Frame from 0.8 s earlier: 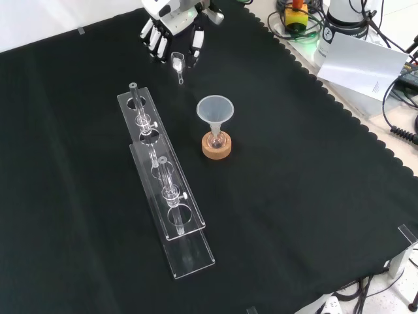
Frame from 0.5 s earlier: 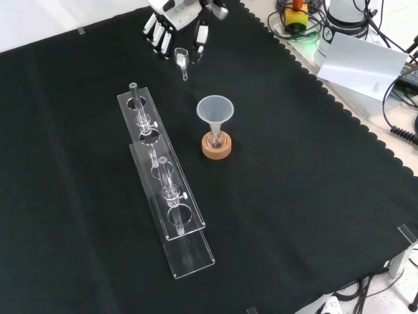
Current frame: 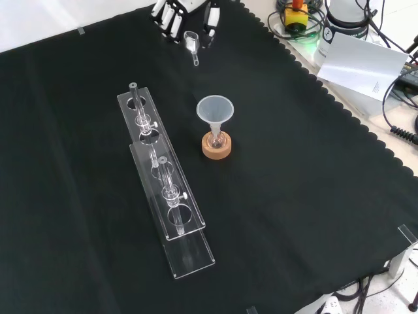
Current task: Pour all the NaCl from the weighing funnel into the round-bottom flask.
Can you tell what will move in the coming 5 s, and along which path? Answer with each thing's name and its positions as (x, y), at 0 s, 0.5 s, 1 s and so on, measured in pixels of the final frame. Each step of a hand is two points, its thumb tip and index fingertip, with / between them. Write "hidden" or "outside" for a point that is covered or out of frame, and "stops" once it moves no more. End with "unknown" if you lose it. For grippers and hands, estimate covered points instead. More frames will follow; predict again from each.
clear glass weighing funnel: (192, 45) (202, 57) (207, 64) (209, 69) (210, 71) (210, 73) (211, 75) (210, 76) (209, 77) stops
five-fingered robot hand: (204, 46)/(178, 42) (215, 56)/(189, 55) (220, 62)/(193, 63) (222, 65)/(196, 69) (223, 67)/(196, 72) (223, 69)/(196, 75) (224, 71)/(197, 78) (223, 71)/(196, 79) (222, 72)/(195, 81) (223, 73)/(196, 83) (223, 73)/(196, 84)

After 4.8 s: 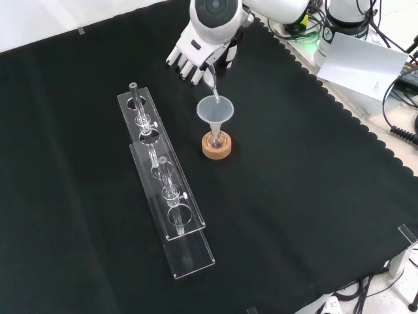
five-fingered robot hand: (223, 73)/(196, 84) (222, 73)/(196, 84) (222, 73)/(196, 85) (221, 72)/(197, 85) (221, 72)/(198, 86) (221, 72)/(199, 89) (220, 72)/(200, 90) (220, 71)/(201, 91) (220, 72)/(203, 93) (220, 71)/(203, 92) (218, 68)/(199, 88)

